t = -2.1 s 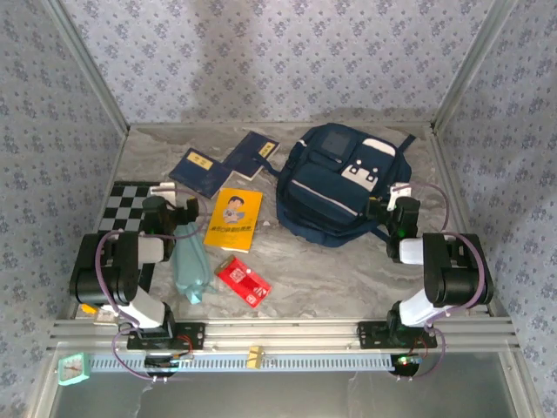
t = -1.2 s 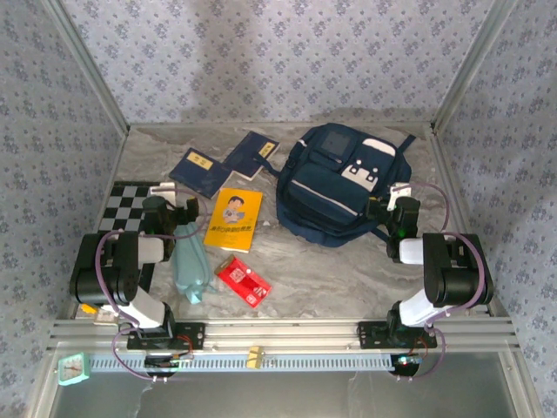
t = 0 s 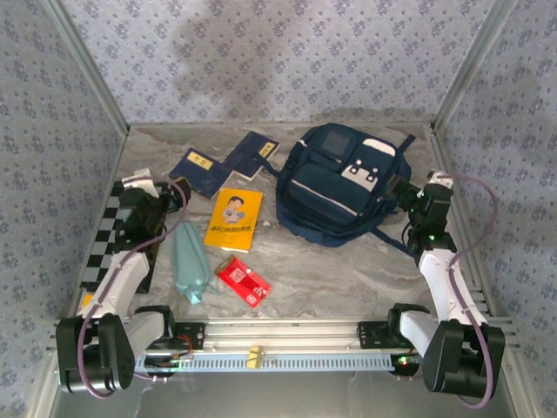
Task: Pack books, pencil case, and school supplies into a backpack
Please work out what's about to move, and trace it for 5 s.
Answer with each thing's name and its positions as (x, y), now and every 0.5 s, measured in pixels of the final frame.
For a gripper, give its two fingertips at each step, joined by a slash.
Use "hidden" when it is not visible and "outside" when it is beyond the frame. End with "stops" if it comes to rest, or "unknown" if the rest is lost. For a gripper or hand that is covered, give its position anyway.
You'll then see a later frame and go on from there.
navy backpack: (339, 184) (339, 184) (337, 183) (333, 182) (331, 181) (331, 181) (331, 181) (346, 182) (356, 184) (354, 187) (351, 185)
robot's left gripper: (132, 195)/(163, 183) (142, 202)/(170, 186) (196, 204)/(226, 198) (212, 203)/(242, 200) (239, 210)/(269, 208) (258, 211)/(288, 211) (260, 212)/(290, 212) (267, 194)/(296, 197) (264, 158)/(294, 160) (281, 197)/(304, 205) (324, 231)/(340, 242)
robot's right gripper: (416, 182)/(442, 202) (388, 202)/(411, 223) (350, 208)/(375, 224) (321, 210)/(348, 224) (383, 203)/(405, 226) (380, 207)/(397, 223) (385, 207)/(386, 208) (394, 212)/(394, 213) (393, 227)/(393, 227) (390, 226)/(390, 226) (384, 215)/(384, 215)

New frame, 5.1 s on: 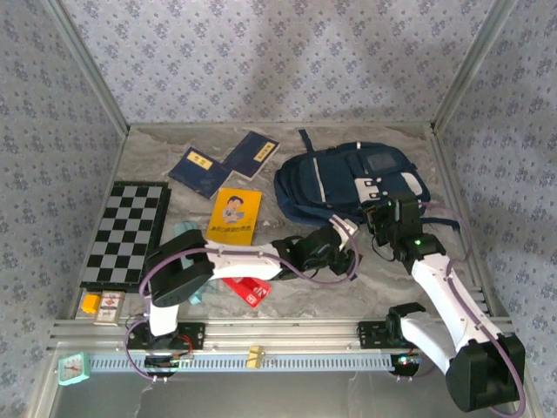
robot's left gripper: (330, 229)/(346, 240) (331, 216)/(343, 221) (335, 212)/(336, 212) (327, 212)/(327, 212) (333, 211)/(340, 214) (329, 203)/(343, 207) (334, 202)/(336, 203) (321, 204)/(322, 204) (308, 208)/(309, 209) (306, 212)/(308, 212) (312, 212)/(313, 213)
robot's right gripper: (383, 213)/(383, 214) (383, 212)/(383, 212) (381, 210)/(381, 210) (384, 210)/(384, 210) (383, 209)/(383, 209) (379, 206)/(380, 207) (381, 205)/(381, 206) (385, 205)/(385, 205) (393, 200)/(393, 201) (409, 191)/(409, 191) (406, 191)/(415, 214)

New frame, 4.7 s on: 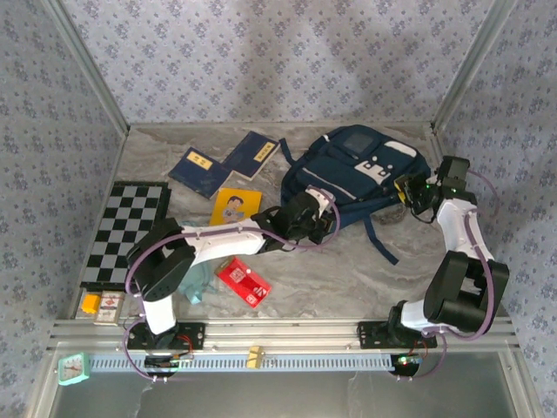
navy backpack: (352, 177) (351, 179) (351, 179) (349, 178) (333, 178) (330, 179) (327, 180) (340, 183) stops
dark blue notebook with yellow label: (200, 172) (200, 172) (200, 172) (200, 172) (199, 173) (194, 174) (188, 176) stops
dark blue notebook with yellow label: (252, 155) (252, 155) (252, 155) (252, 155) (250, 155) (245, 158) (240, 160) stops
robot's left gripper: (312, 210)/(313, 210) (312, 212)/(313, 213) (313, 213)/(315, 213) (309, 217)/(310, 218) (311, 224)/(312, 224) (321, 224)/(322, 225) (324, 224)/(325, 224) (301, 222)/(302, 223) (308, 219)/(309, 220) stops
robot's right gripper: (411, 189)/(414, 197) (398, 195)/(411, 222) (361, 211)/(369, 232) (376, 219)/(376, 219) (374, 204)/(376, 205) (372, 205)/(386, 221) (369, 224)/(371, 226) (402, 218)/(403, 218) (381, 210)/(397, 232) (355, 216)/(363, 237) (362, 227)/(363, 229)

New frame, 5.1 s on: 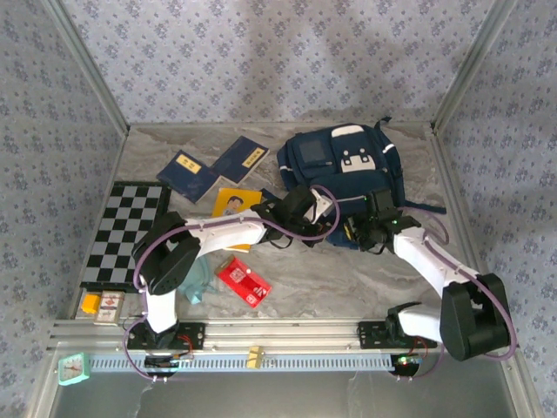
navy backpack: (344, 184) (349, 184) (355, 186) (354, 189) stops
yellow book: (233, 219) (233, 219) (233, 219) (233, 219) (233, 219) (233, 219) (243, 218) (249, 218) (249, 218) (247, 217) (245, 214)
robot's left gripper: (310, 221)/(311, 222) (290, 206)/(291, 207) (284, 192)/(285, 193) (276, 185)/(279, 186) (228, 191)/(245, 193) (182, 216)/(203, 212) (197, 226)/(215, 222) (203, 229)/(217, 225) (209, 228)/(222, 224) stops
robot's right gripper: (363, 228)/(363, 229) (383, 230)/(383, 230) (386, 234)/(386, 235) (368, 216)/(375, 233) (332, 201)/(353, 221) (287, 206)/(310, 215) (280, 210)/(302, 216) (273, 214)/(292, 216) (266, 215)/(286, 217) (260, 214)/(281, 216) (260, 207)/(272, 210)

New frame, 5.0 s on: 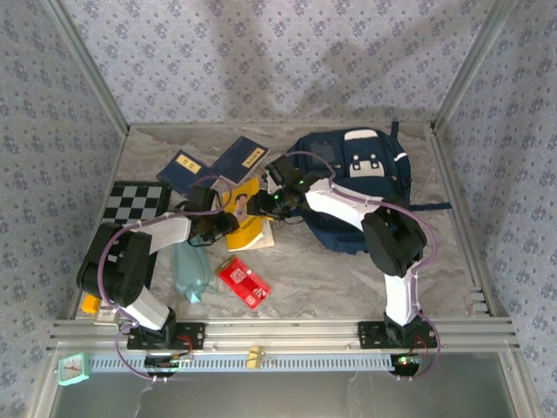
yellow book: (245, 214) (244, 213) (248, 198) (254, 182) (255, 180) (250, 172) (250, 168) (254, 166) (258, 164) (264, 169) (323, 175)
robot's left gripper: (209, 230)/(219, 226) (208, 230)/(219, 226) (191, 220)/(207, 211) (206, 203)/(222, 189) (222, 194)/(235, 175) (225, 186)/(234, 169) (226, 179)/(228, 175) (231, 172)/(232, 169) (235, 169)/(236, 167) (236, 174)/(239, 171) (243, 189)/(261, 192)
robot's right gripper: (260, 207)/(272, 210) (266, 209)/(269, 210) (268, 201)/(268, 202) (279, 173)/(280, 173) (277, 166)/(278, 167) (277, 165)/(277, 165) (282, 169)/(282, 169) (279, 172)/(294, 186) (276, 158)/(284, 172) (286, 170)/(286, 172) (345, 181)/(347, 182)

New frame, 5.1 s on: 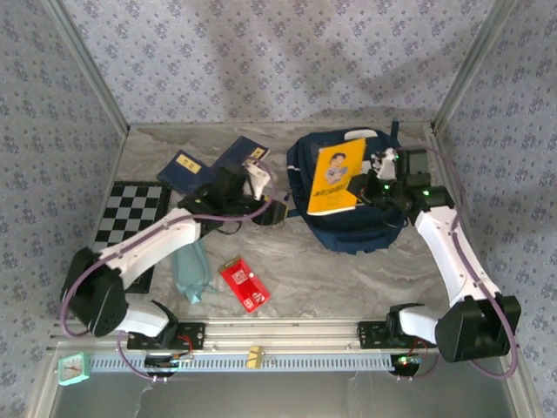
navy backpack: (350, 189) (350, 189) (350, 189) (349, 184) (339, 181) (325, 183) (324, 187) (323, 190) stops
yellow book: (337, 177) (393, 198) (405, 200) (405, 202) (406, 199) (390, 196) (351, 199) (332, 198) (328, 198) (329, 195) (330, 189)
robot's left gripper: (255, 196)/(271, 203) (299, 192)/(311, 210) (315, 191)/(321, 217) (326, 197)/(327, 204) (308, 184)/(309, 184) (292, 157)/(293, 158) (294, 159)/(295, 160) (293, 163)/(294, 163) (294, 163)/(294, 163) (296, 166)/(296, 166) (297, 173)/(298, 174)
robot's right gripper: (360, 187)/(361, 189) (410, 212)/(411, 214) (420, 216)/(421, 219) (420, 217)/(421, 219) (425, 212)/(426, 215) (412, 222)/(414, 224) (360, 217)/(362, 219) (347, 203)/(349, 205) (352, 203)/(365, 212) (346, 230)/(348, 231) (361, 214)/(361, 214)

